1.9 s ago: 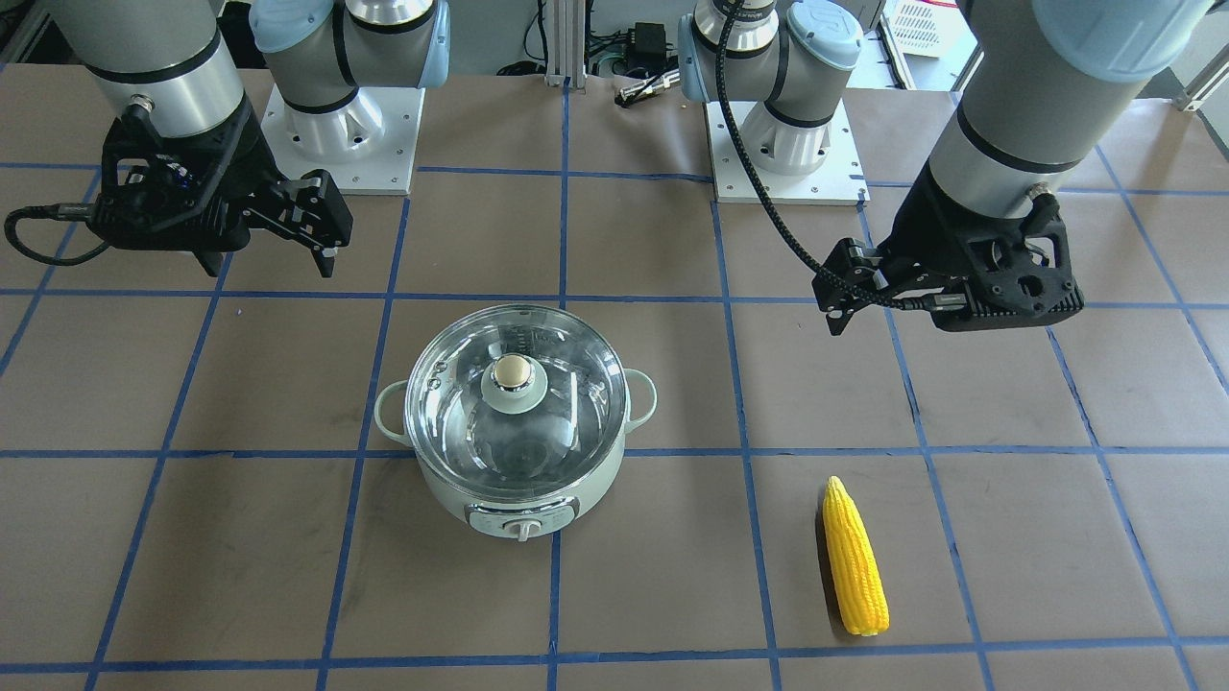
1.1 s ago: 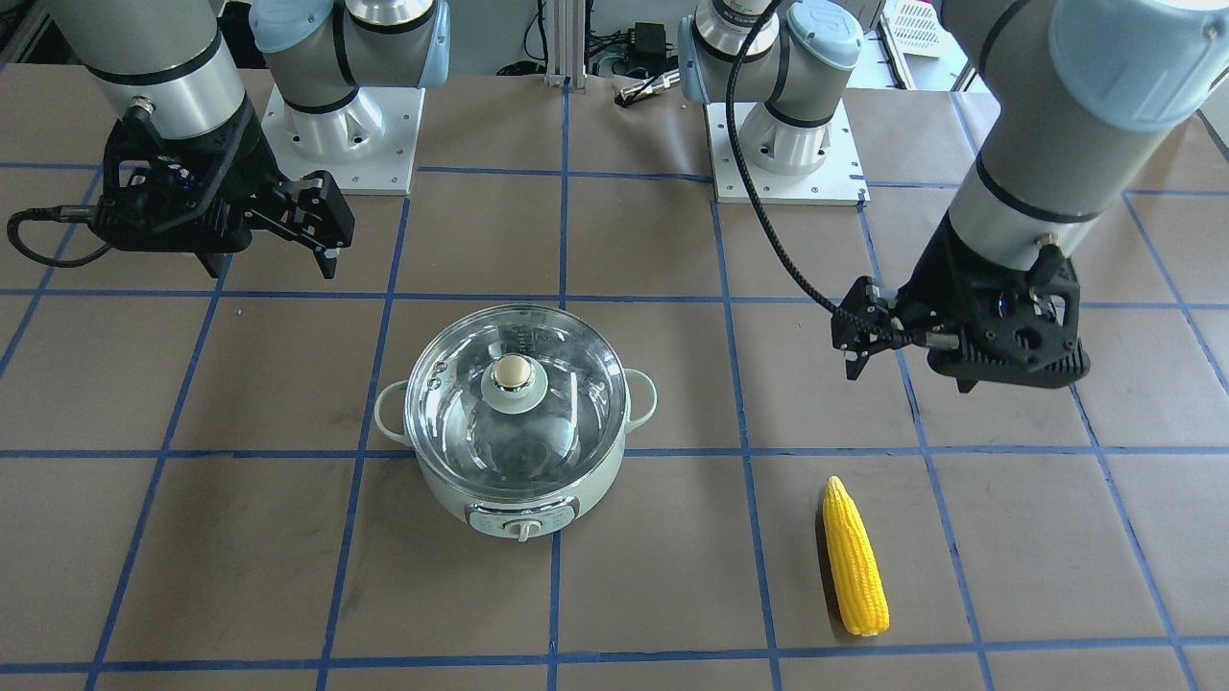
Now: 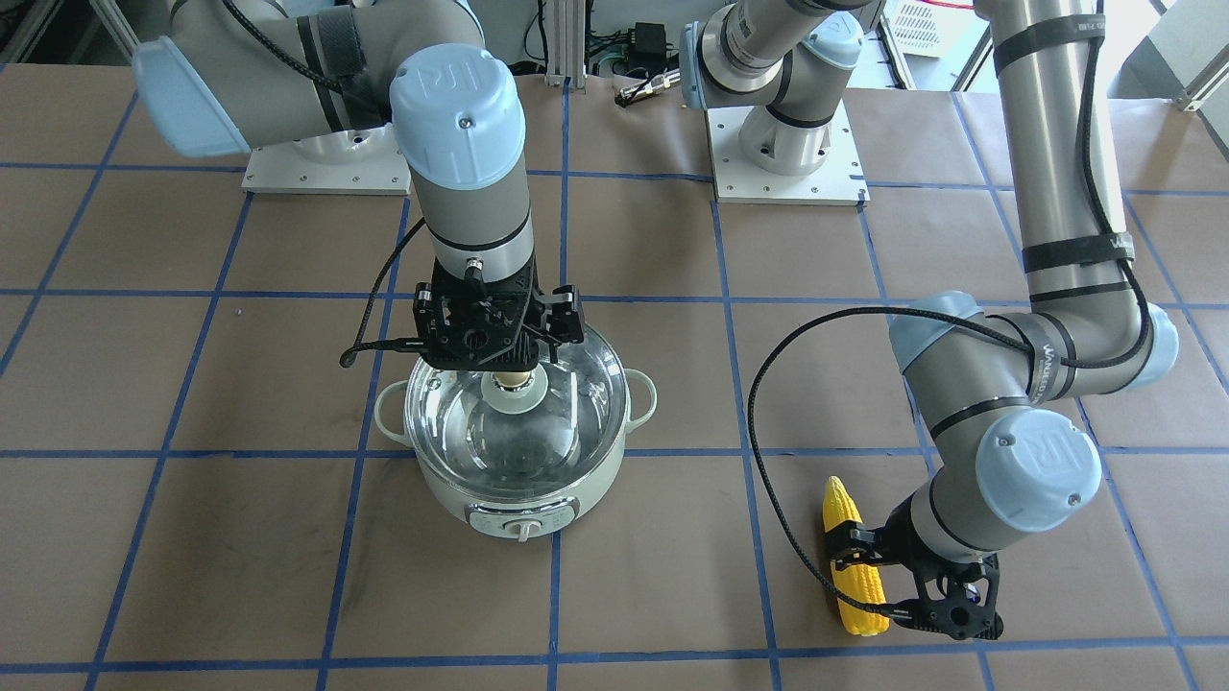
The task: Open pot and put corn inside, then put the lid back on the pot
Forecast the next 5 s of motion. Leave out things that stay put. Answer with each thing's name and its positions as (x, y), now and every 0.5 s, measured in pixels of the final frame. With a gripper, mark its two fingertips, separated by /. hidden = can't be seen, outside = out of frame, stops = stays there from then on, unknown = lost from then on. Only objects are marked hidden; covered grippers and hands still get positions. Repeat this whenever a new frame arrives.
glass pot lid: (515, 393) (515, 393) (515, 393) (510, 393) (497, 392) (406, 377) (267, 353) (253, 350) (251, 349) (267, 350) (342, 362)
yellow corn cob: (855, 559) (858, 558) (862, 557) (866, 546) (870, 513) (779, 465) (627, 406) (586, 402) (555, 403) (532, 405) (532, 411)
robot's left gripper: (921, 571)/(843, 562) (895, 579)/(822, 574) (869, 584)/(831, 581) (886, 583)/(849, 581) (909, 556)/(874, 555) (804, 492)/(770, 492) (638, 432)/(605, 430) (567, 403)/(537, 400) (549, 418)/(521, 414) (562, 415)/(505, 407) (588, 415)/(507, 400)
robot's right gripper: (551, 361)/(465, 358) (557, 380)/(474, 375) (554, 388)/(479, 383) (538, 390)/(495, 387) (532, 384)/(487, 381) (384, 349)/(334, 347) (267, 329)/(213, 332) (260, 327)/(207, 330) (260, 327)/(207, 330) (261, 327)/(208, 329) (273, 326)/(220, 329)

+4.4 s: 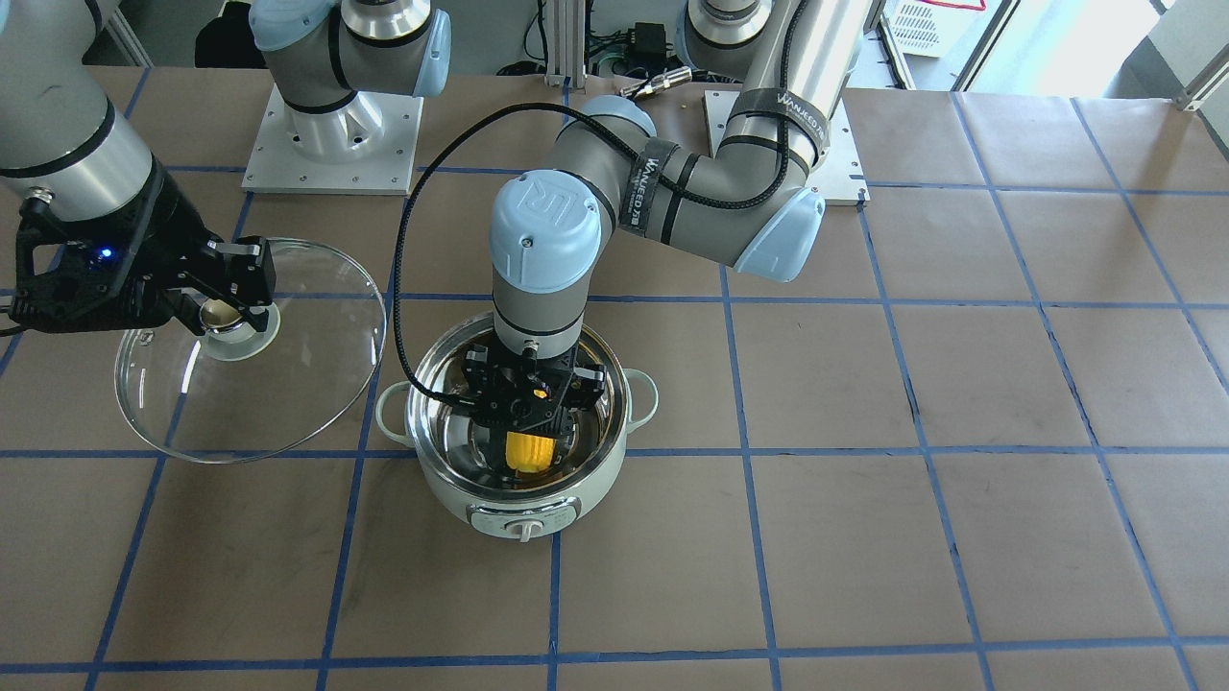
glass pot lid: (250, 347) (324, 359) (399, 370) (458, 380) (485, 385) (512, 391) stops
robot's left gripper: (556, 417)/(509, 410) (578, 411)/(499, 396) (650, 435)/(566, 418) (781, 390)/(689, 381) (883, 340)/(789, 343) (903, 333)/(809, 338) (914, 333)/(819, 340) stops
robot's right gripper: (261, 326)/(207, 329) (264, 327)/(210, 329) (375, 335)/(323, 338) (490, 366)/(441, 369) (537, 386)/(492, 387) stops

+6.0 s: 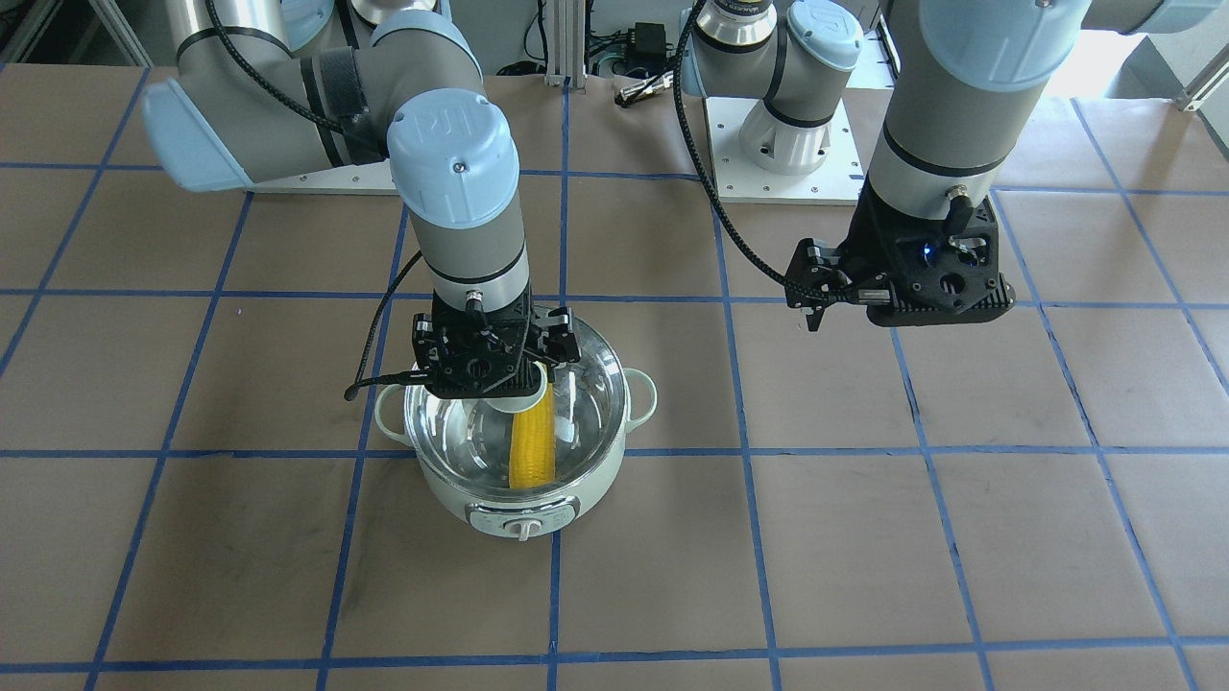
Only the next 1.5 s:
robot's right gripper: (548, 381)/(464, 384) (422, 363)/(321, 364) (309, 298)/(200, 287) (322, 261)/(216, 249)

